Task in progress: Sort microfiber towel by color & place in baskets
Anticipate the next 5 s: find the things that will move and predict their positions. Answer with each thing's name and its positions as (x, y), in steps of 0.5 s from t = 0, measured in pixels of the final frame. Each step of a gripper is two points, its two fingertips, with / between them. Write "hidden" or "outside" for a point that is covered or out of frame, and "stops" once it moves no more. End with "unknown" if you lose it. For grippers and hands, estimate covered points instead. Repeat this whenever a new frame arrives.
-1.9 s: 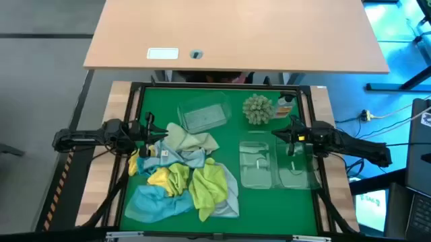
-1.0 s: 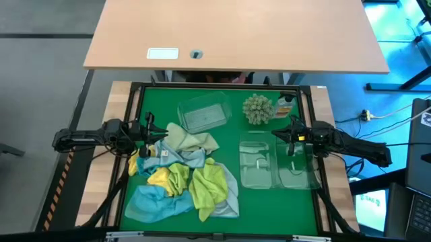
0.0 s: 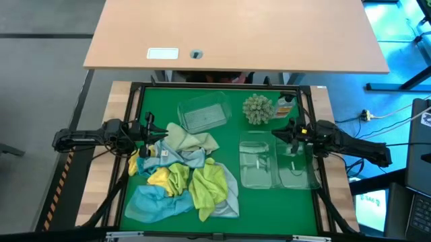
lime green towel: (208, 188) (208, 188) (208, 188) (208, 188) (208, 188) (208, 188) (208, 188) (208, 187) (207, 187) (224, 157) (275, 142)
robot's right gripper: (272, 133)/(272, 132) (278, 132)/(275, 125) (282, 126)/(278, 117) (248, 141)/(244, 133) (225, 165)/(221, 154) (216, 166)/(215, 155) (210, 170)/(209, 159) (208, 168)/(208, 164) (212, 164)/(212, 164) (244, 137)/(244, 137) (289, 122)/(289, 122)

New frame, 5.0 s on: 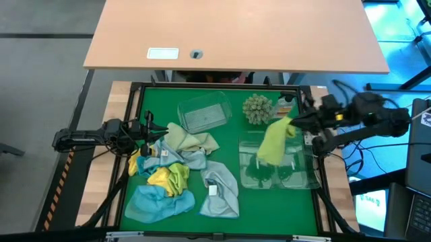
lime green towel: (275, 142) (292, 151) (302, 155) (299, 158) (295, 160) stops
robot's left gripper: (168, 130)/(168, 132) (168, 130)/(168, 132) (168, 130)/(168, 132) (168, 130)/(168, 132) (168, 130)/(168, 132) (166, 128)/(166, 131) (166, 122)/(166, 125) (166, 118)/(166, 125) (167, 117)/(168, 122) (164, 129)/(167, 132) (164, 133)/(168, 135)
robot's right gripper: (289, 122)/(289, 122) (309, 133)/(309, 133) (316, 135)/(316, 135) (299, 150)/(299, 150) (294, 160)/(294, 160) (293, 165)/(294, 164) (292, 167)/(295, 162) (292, 167)/(295, 162) (296, 173)/(299, 168) (281, 160)/(284, 154) (266, 154)/(267, 147)

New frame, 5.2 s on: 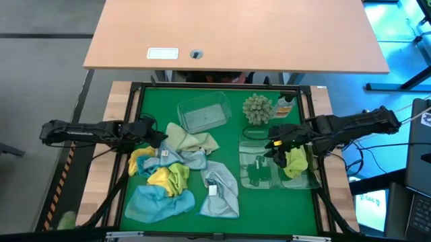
pale green towel: (189, 141) (189, 141) (189, 140) (192, 142) (196, 144) (199, 146) (202, 148) (207, 151) (211, 151) (226, 149) (252, 144)
robot's left gripper: (165, 135)/(168, 137) (169, 136)/(171, 137) (175, 132)/(175, 132) (179, 126)/(179, 126) (188, 130)/(188, 130) (194, 133)/(194, 133) (206, 139)/(206, 139) (214, 143)/(214, 143) (215, 143)/(214, 145) (215, 143)/(214, 147) (214, 146)/(214, 151)
robot's right gripper: (264, 156)/(265, 148) (261, 158)/(263, 150) (249, 154)/(250, 146) (229, 148)/(229, 139) (217, 140)/(218, 131) (211, 143)/(212, 134) (207, 143)/(208, 133) (207, 146)/(208, 137) (208, 146)/(208, 145) (228, 141)/(228, 141) (263, 132)/(263, 132)

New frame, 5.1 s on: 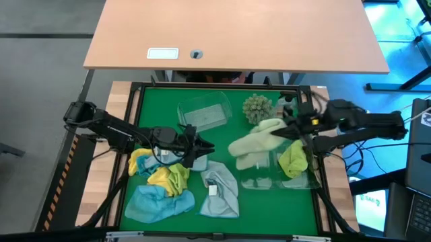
pale green towel: (257, 143) (295, 152) (296, 157) (297, 163) stops
robot's left gripper: (214, 147)/(214, 151) (214, 146)/(214, 150) (214, 146)/(214, 150) (214, 145)/(214, 149) (214, 145)/(214, 149) (214, 145)/(214, 149) (213, 151)/(213, 155) (212, 159)/(211, 164) (212, 160)/(210, 167) (214, 165)/(211, 173) (223, 183)/(221, 191)
robot's right gripper: (271, 132)/(271, 132) (305, 134)/(304, 134) (313, 133)/(313, 133) (296, 147)/(296, 147) (292, 154)/(292, 154) (289, 153)/(290, 152) (287, 154)/(288, 153) (286, 156)/(290, 151) (282, 154)/(287, 148) (280, 140)/(285, 134) (262, 139)/(266, 132)

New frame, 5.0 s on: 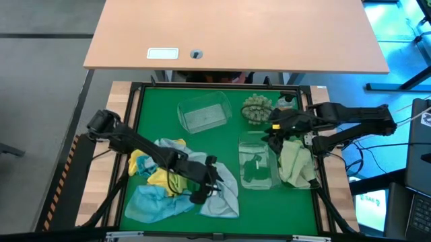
pale blue-gray towel: (221, 191) (221, 191) (220, 191) (220, 191) (224, 188) (226, 150) (222, 129) (213, 119) (205, 112) stops
robot's left gripper: (223, 183)/(221, 191) (223, 180)/(221, 187) (222, 177)/(220, 184) (220, 181)/(220, 182) (224, 175)/(224, 177) (223, 141)/(223, 143) (215, 104)/(215, 105) (202, 94)/(202, 95) (204, 102)/(204, 103) (205, 109)/(205, 110) (205, 109)/(207, 113)

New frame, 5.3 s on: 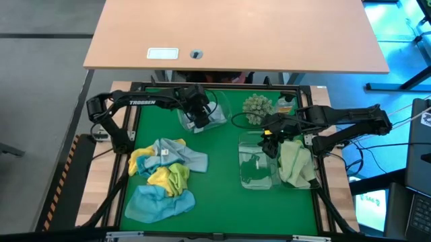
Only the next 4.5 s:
crumpled lime green towel: (178, 178) (178, 178) (178, 178) (178, 178) (178, 178) (178, 178) (178, 178) (178, 179) (191, 177) (214, 162)
robot's left gripper: (206, 111)/(209, 117) (204, 102)/(207, 109) (196, 117)/(198, 125) (187, 143)/(188, 151) (183, 164)/(182, 172) (182, 174)/(179, 183) (182, 177)/(178, 185) (180, 180)/(178, 183) (192, 178)/(192, 178) (214, 153)/(214, 153)
robot's right gripper: (259, 144)/(262, 137) (258, 143)/(262, 136) (258, 143)/(262, 136) (258, 142)/(262, 134) (258, 142)/(262, 134) (258, 142)/(262, 134) (258, 142)/(262, 134) (258, 142)/(262, 135) (252, 141)/(255, 134) (240, 153)/(240, 143)

